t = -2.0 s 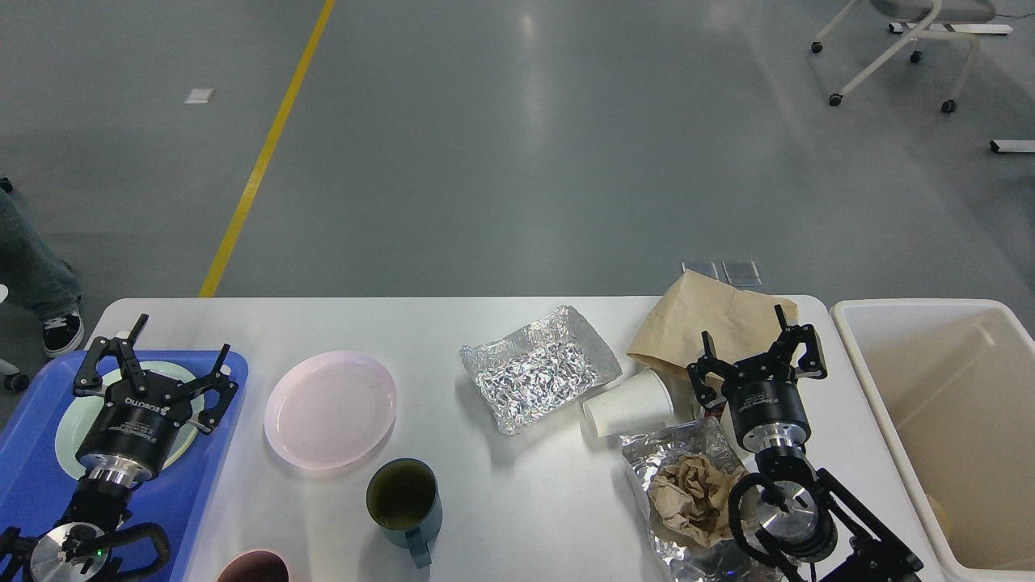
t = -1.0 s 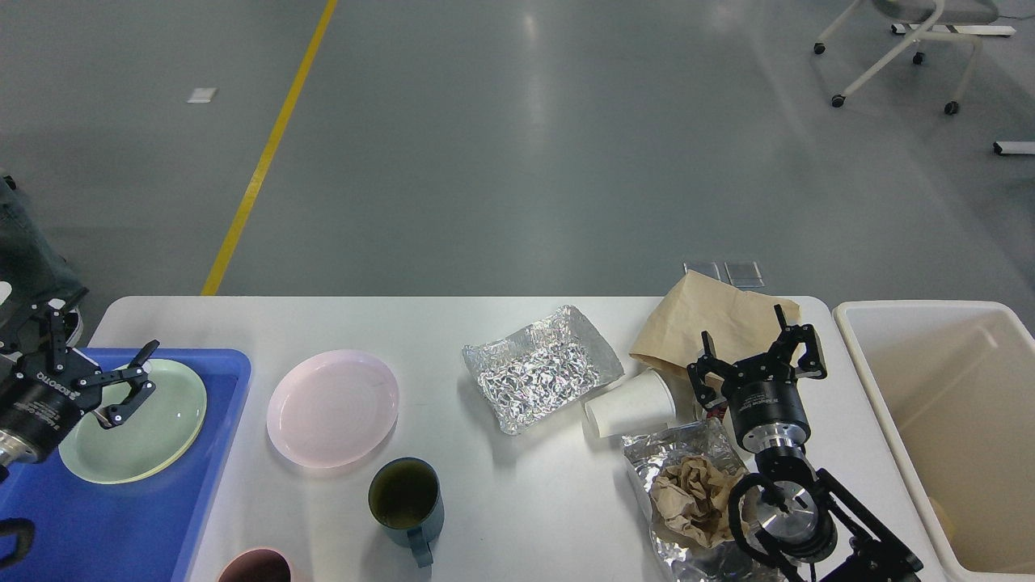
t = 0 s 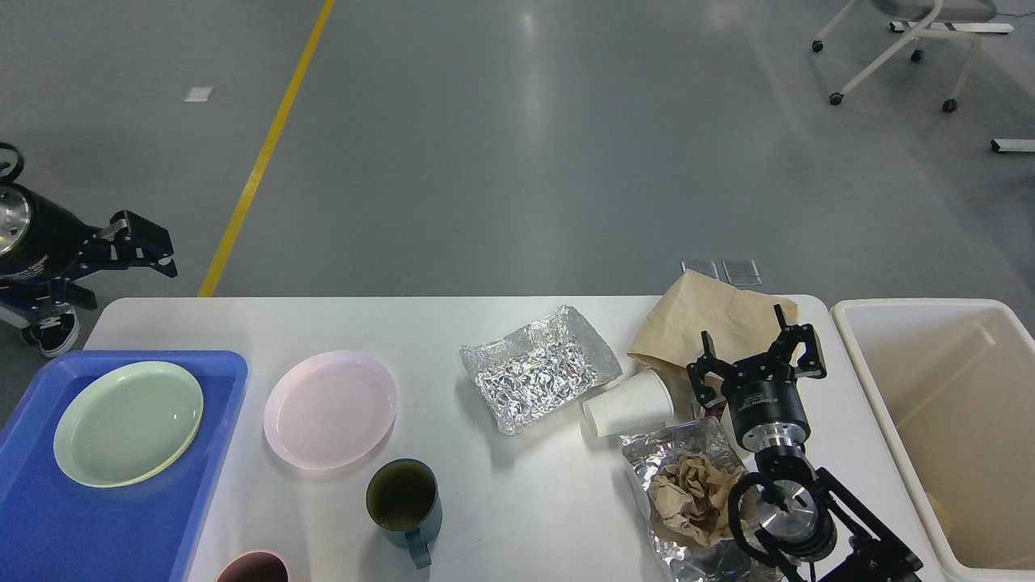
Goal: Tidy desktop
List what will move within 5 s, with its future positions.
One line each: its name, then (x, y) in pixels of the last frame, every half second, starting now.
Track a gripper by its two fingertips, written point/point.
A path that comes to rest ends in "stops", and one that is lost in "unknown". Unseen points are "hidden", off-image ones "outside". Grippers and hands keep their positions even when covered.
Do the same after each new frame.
dark teal mug: (404, 506) (404, 506) (404, 506) (404, 506) (404, 506) (404, 506) (404, 506) (387, 477) (364, 440) (341, 400) (274, 332)
robot's left gripper: (162, 269)/(88, 299) (283, 249)/(179, 252) (290, 276)/(174, 282) (325, 385)/(227, 384) (364, 458)/(290, 456) (409, 493)/(345, 491) (392, 497)/(365, 496) (374, 508)/(374, 508) (358, 488)/(358, 488) (298, 398)/(298, 398) (261, 325)/(261, 325)

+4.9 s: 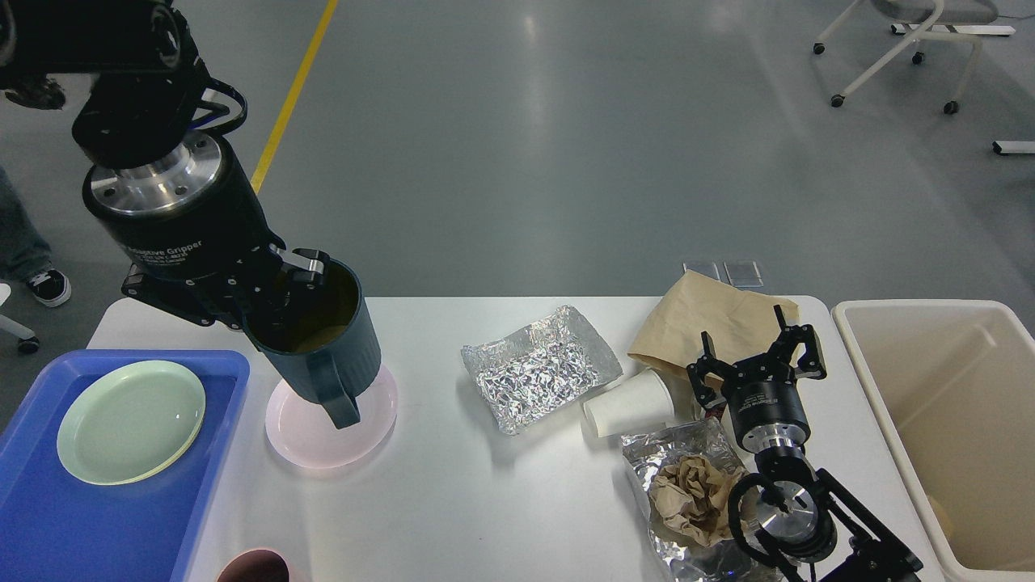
dark teal mug: (317, 335) (163, 326) (15, 447) (0, 508) (0, 547) (0, 556) (0, 564) stops
robot's left gripper: (271, 331)/(271, 331) (130, 329)/(130, 329) outside outside outside outside outside outside (13, 360)/outside (188, 245)/(77, 259) (281, 253)/(166, 270)

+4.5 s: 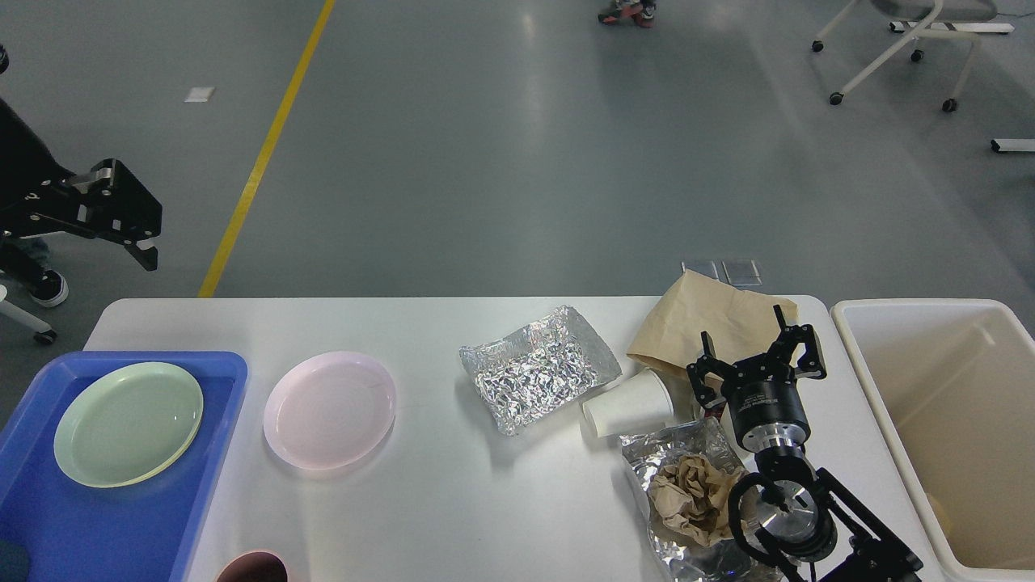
pink mug: (259, 580) (259, 580) (259, 580) (259, 580) (259, 580) (262, 580) (258, 580) (249, 546) (238, 463) (238, 415) (183, 425)
robot's left gripper: (179, 247)/(69, 261) (280, 253)/(165, 270) (298, 390)/(199, 406) (258, 515)/(184, 506) (256, 575)/(201, 545) outside/(234, 562) (238, 580)/(238, 580) (229, 576)/(229, 576) (209, 482)/(209, 482) (220, 405)/(220, 405) (160, 412)/(158, 412)

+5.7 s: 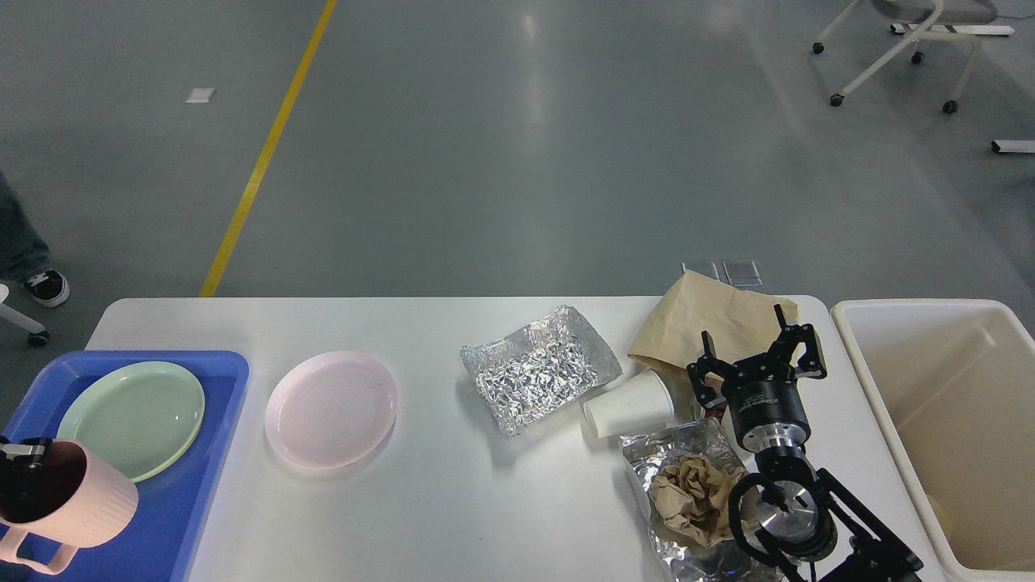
pink mug: (70, 500) (90, 524) (86, 541) (89, 540) (105, 535) (98, 541) (94, 542) (86, 543) (89, 537) stops
robot's left gripper: (40, 500)/(38, 500) (63, 537)/(60, 538) (56, 558)/(51, 559) (87, 541)/(17, 562) (106, 534)/(29, 558) (90, 562)/(46, 577) (97, 541)/(34, 562) (86, 540)/(6, 573) (83, 541)/(5, 578) (71, 541)/(16, 567) (79, 521)/(5, 558)

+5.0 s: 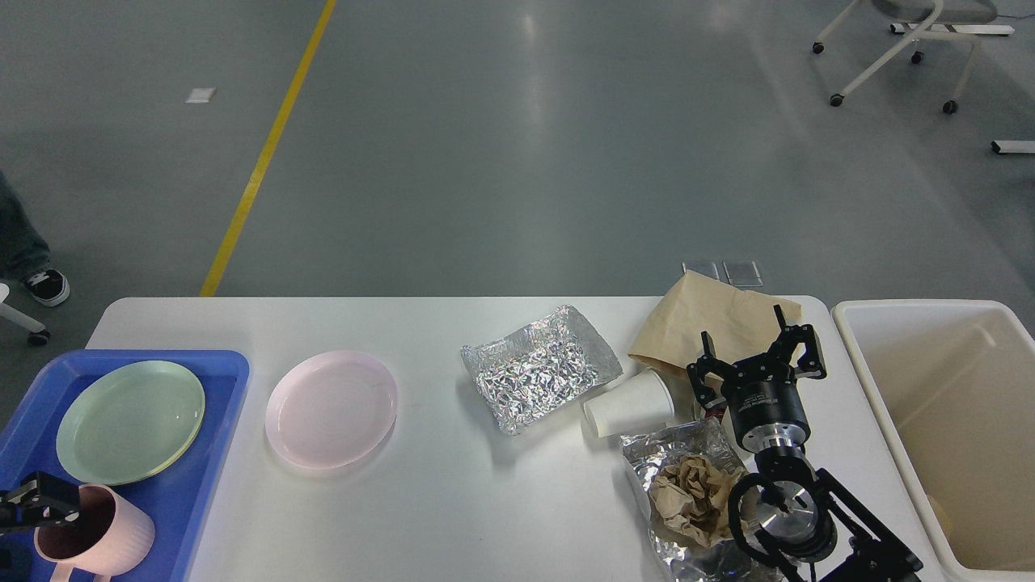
robot's left gripper: (79, 521)/(4, 558) (60, 461)/outside (188, 329)/(87, 345) (307, 286)/(194, 289) (310, 296)/(221, 311) (320, 337)/(262, 378) (317, 416)/(258, 456) (286, 434)/(248, 489) (298, 434)/(268, 471) (294, 455)/(282, 470) (289, 459)/(282, 469)

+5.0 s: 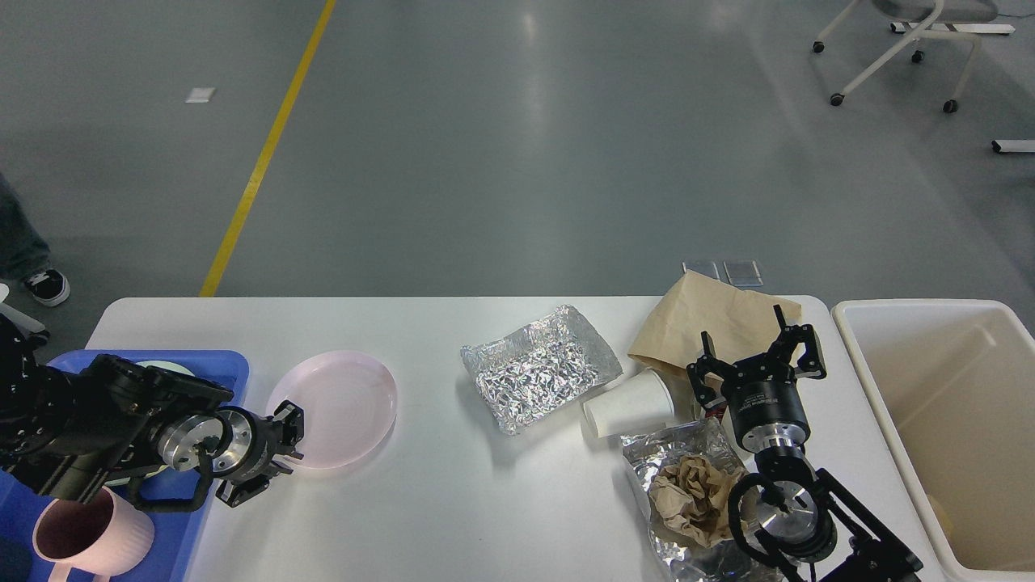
pink plate: (332, 411) (332, 411) (335, 411) (341, 401) (305, 314) (332, 282) (182, 298) (101, 343) (82, 393) (109, 402) (113, 407)
robot's left gripper: (288, 459)/(282, 468) (287, 461)/(281, 470) (287, 462)/(287, 462) (291, 453)/(291, 453) (231, 365)/(231, 365) (236, 324)/(236, 324) (114, 330)/(114, 330) outside (16, 452)/(16, 452) (44, 462)/(44, 462) (50, 465)/(50, 465)

